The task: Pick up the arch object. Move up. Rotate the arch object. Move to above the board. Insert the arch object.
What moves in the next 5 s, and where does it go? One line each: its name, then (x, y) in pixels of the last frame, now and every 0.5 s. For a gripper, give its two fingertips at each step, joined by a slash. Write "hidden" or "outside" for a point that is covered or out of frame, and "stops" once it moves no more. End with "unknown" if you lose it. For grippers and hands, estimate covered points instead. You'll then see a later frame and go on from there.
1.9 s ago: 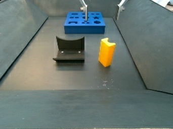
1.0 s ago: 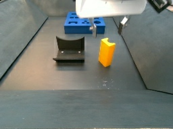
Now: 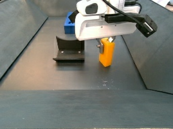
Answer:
yellow arch block: (107, 52) (108, 52) (108, 51) (110, 46) (114, 34) (119, 22) (123, 10) (125, 4) (125, 3) stops
gripper: (98, 53)/(110, 51) (100, 53)/(109, 51) (101, 53)/(110, 52) (102, 48)/(111, 46) (104, 38)/(114, 36) (111, 23)/(121, 22) (116, 9)/(125, 8) outside stops

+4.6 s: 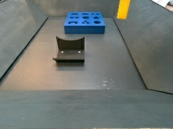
yellow arch block: (124, 3) (124, 2) (124, 2) (124, 2) (123, 2) (122, 13) (119, 23) (117, 33) (115, 38) (113, 41) (112, 44)
gripper: outside outside outside outside outside (120, 9)/(123, 13) (117, 21)/(120, 25) (115, 30)/(118, 34) (113, 35)/(117, 43) (113, 28)/(119, 37) (114, 22)/(122, 31)

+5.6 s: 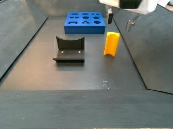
yellow arch block: (112, 44) (112, 44) (112, 44) (112, 44) (112, 44) (114, 44) (116, 42) (121, 33) (125, 23) (130, 11) (134, 3)
gripper: (110, 24)/(126, 31) (108, 25)/(128, 30) (107, 26)/(129, 28) (107, 27)/(128, 27) (106, 34)/(127, 34) (105, 41)/(125, 41) (111, 42)/(120, 42) (115, 33)/(124, 33) (119, 23)/(129, 22) (124, 8)/(135, 8) outside

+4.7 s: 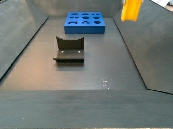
yellow arch block: (132, 6) (135, 2) hidden hidden hidden hidden hidden hidden (85, 2) (82, 3) (79, 5)
gripper: (126, 2)/(137, 2) outside outside outside outside outside outside outside outside (79, 2)/(86, 2) (75, 4)/(82, 4)

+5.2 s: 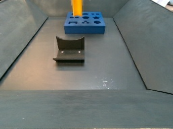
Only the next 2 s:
yellow arch block: (77, 6) (75, 8) (74, 12) (73, 14) (71, 18)
gripper: (73, 5)/(80, 5) (72, 5)/(79, 5) (71, 12)/(77, 12) (69, 12)/(76, 12) (68, 16)/(74, 16)

